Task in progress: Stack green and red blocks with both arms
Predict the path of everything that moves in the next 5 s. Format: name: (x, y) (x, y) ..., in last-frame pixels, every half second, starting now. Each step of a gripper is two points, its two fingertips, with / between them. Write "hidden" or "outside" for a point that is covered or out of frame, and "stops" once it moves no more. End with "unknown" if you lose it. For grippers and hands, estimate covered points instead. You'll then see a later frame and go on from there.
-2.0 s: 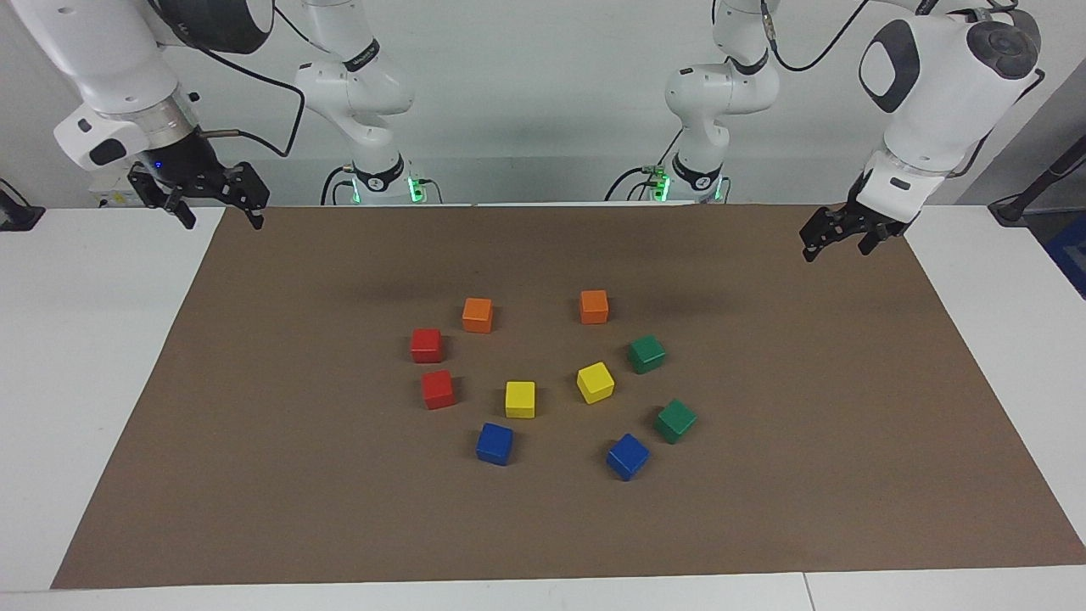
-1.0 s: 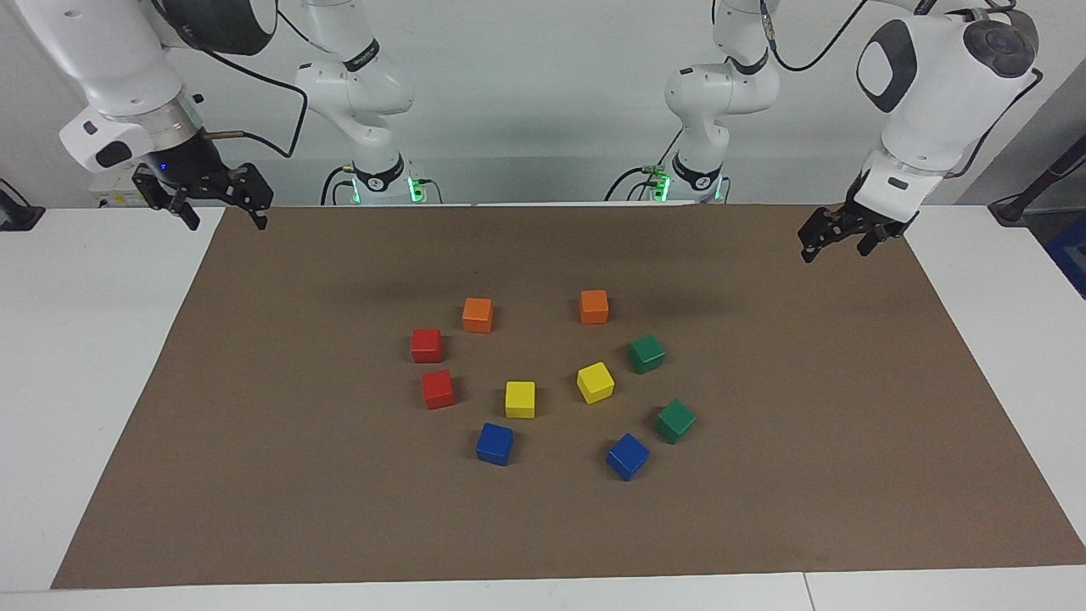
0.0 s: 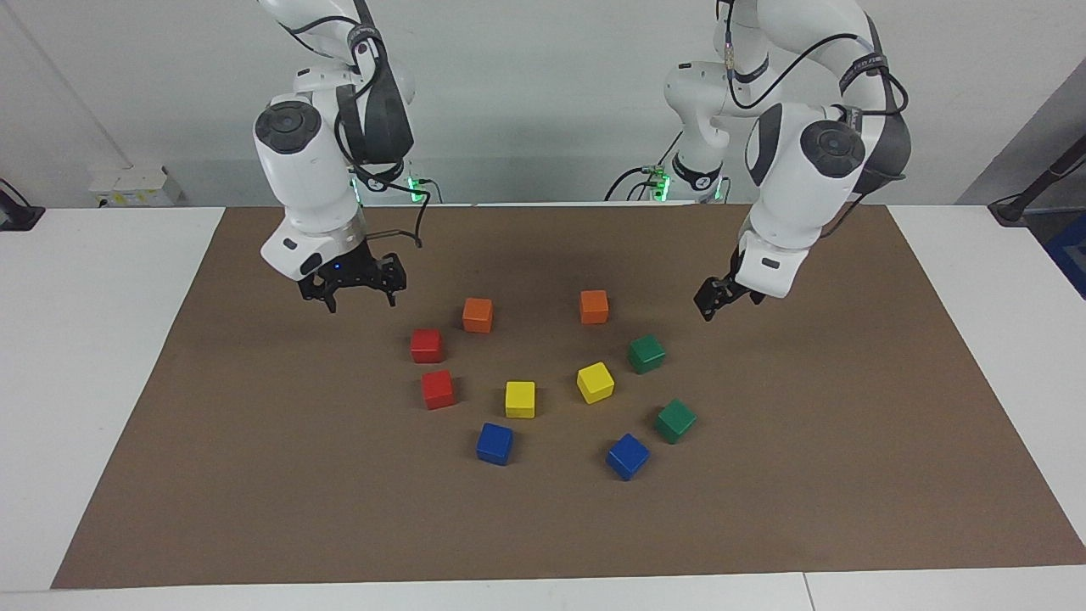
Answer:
red block: (428, 346) (428, 346) (428, 346) (428, 346) (428, 346) (428, 346) (428, 346) (428, 346) (428, 346) (419, 348) (312, 361)
green block: (646, 353) (646, 353) (646, 353) (646, 354) (646, 356) (666, 350) (694, 342) (784, 341) (809, 367) stops
robot's left gripper: (711, 316)/(756, 300) (677, 353)/(715, 333) (640, 363)/(677, 343) (634, 366)/(671, 347) (632, 369)/(669, 350) (635, 368)/(663, 354) (677, 353)/(700, 343) (772, 346)/(798, 341) (796, 375)/(821, 371) stops
robot's right gripper: (335, 309)/(390, 303) (355, 328)/(408, 323) (375, 341)/(426, 339) (384, 348)/(433, 347) (395, 349)/(443, 348) (400, 349)/(447, 348) (401, 348)/(447, 347) (408, 348)/(454, 347) (413, 350)/(451, 348) (414, 349)/(440, 348) (299, 364)/(328, 363)

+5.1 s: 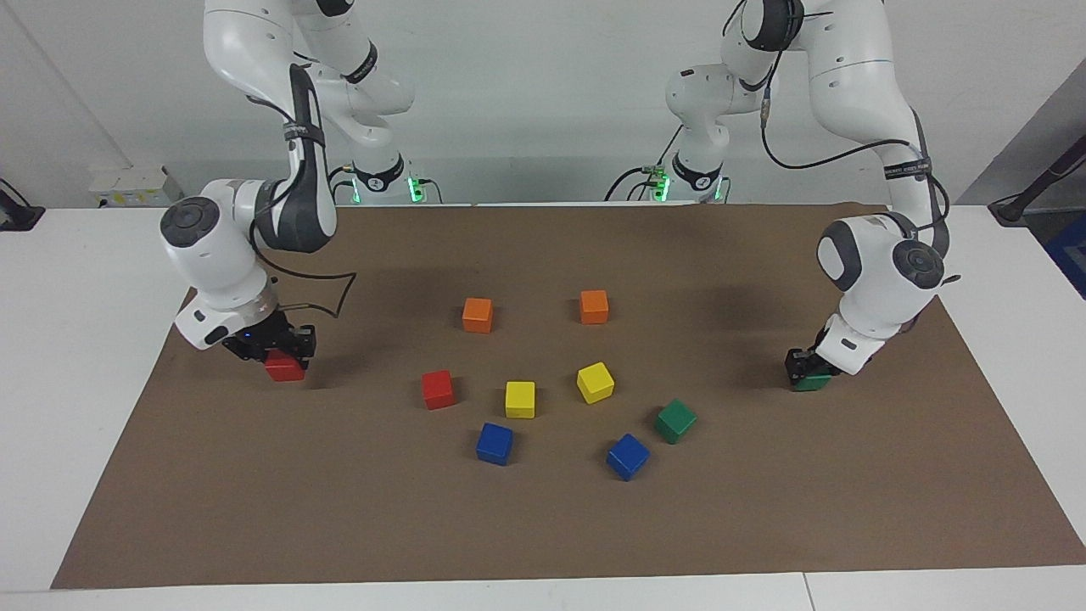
green block: (675, 421) (675, 421) (675, 421) (675, 421) (675, 421) (675, 421) (675, 421) (675, 421) (687, 416) (725, 394) (806, 352)
robot's left gripper: (797, 380)/(823, 379) (796, 381)/(840, 376) (740, 391)/(778, 373) (679, 413)/(714, 387) (670, 430)/(702, 401) (670, 434)/(702, 407) (665, 433)/(698, 406) (663, 434)/(691, 408) (666, 428)/(684, 411) (701, 403)/(722, 386) (791, 352)/(816, 341)
robot's right gripper: (275, 367)/(304, 366) (276, 378)/(305, 376) (285, 379)/(314, 377) (289, 377)/(317, 375) (280, 378)/(321, 375) (266, 374)/(321, 368) (311, 371)/(368, 364) (380, 374)/(433, 365) (401, 378)/(453, 370) (415, 386)/(466, 378) (413, 397)/(462, 390)

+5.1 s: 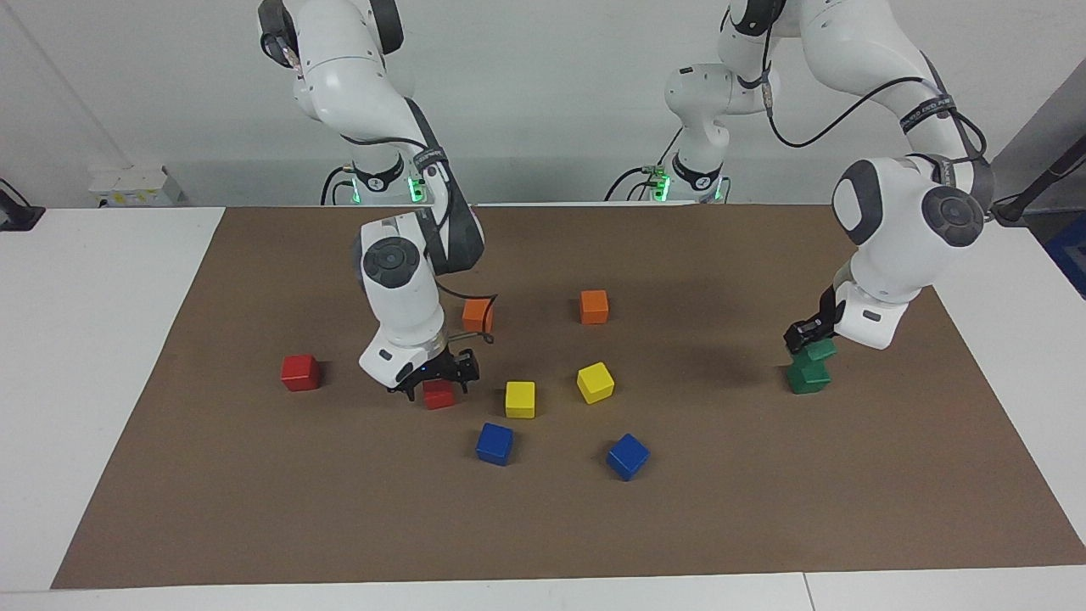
red block: (438, 392) (438, 392) (428, 390) (414, 386) (313, 377) (266, 364) (281, 360) (288, 362) stops
green block: (816, 346) (831, 350) (834, 355) (836, 359) (834, 361) (830, 362) stops
robot's left gripper: (796, 349)/(821, 340) (811, 350)/(837, 345) (818, 352)/(845, 349) (820, 355)/(846, 351) (815, 358)/(841, 355) (811, 360)/(837, 357) (808, 361)/(834, 359) (807, 362)/(833, 361) (796, 361)/(839, 359) (800, 357)/(844, 355) (812, 302)/(860, 301)
robot's right gripper: (414, 397)/(463, 390) (416, 398)/(464, 391) (423, 398)/(459, 393) (416, 391)/(445, 388) (301, 379)/(334, 377) (255, 364)/(286, 362) (275, 362)/(304, 360) stops

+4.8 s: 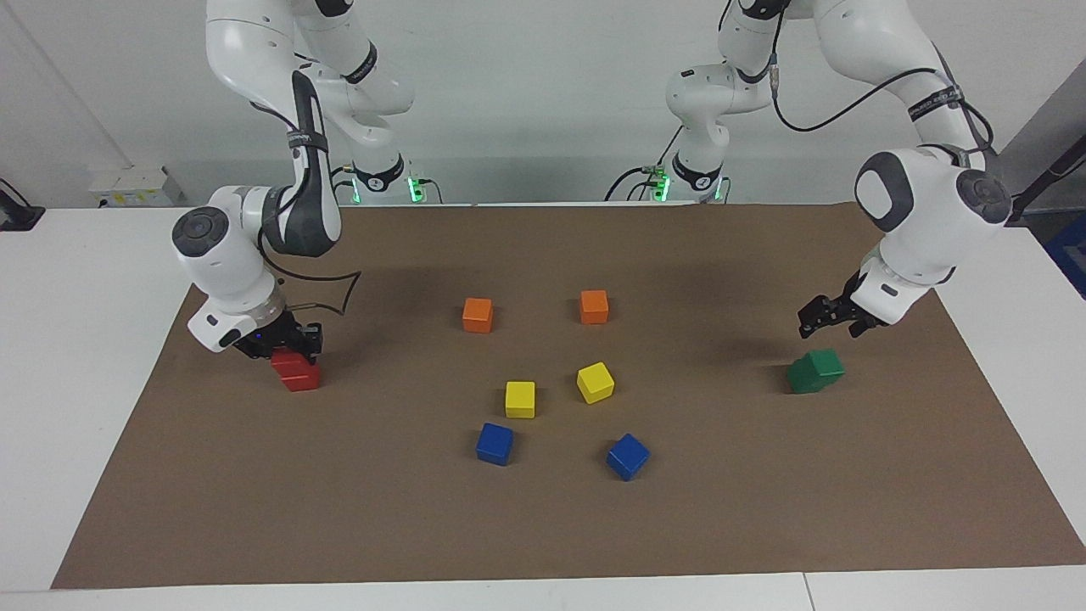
robot's left gripper: (808, 334)/(854, 332) (819, 263)/(868, 261) (822, 256)/(871, 254) (808, 269)/(858, 263) (813, 269)/(863, 261) (818, 268)/(868, 260) (801, 267)/(852, 262) stops
robot's right gripper: (282, 364)/(311, 362) (282, 364)/(310, 361) (281, 364)/(310, 361) (271, 361)/(319, 358) (270, 361)/(319, 357) (269, 361)/(318, 357) (263, 360)/(312, 357) (260, 365)/(311, 361) (241, 351)/(298, 347) (225, 301)/(285, 296) (208, 254)/(272, 250)

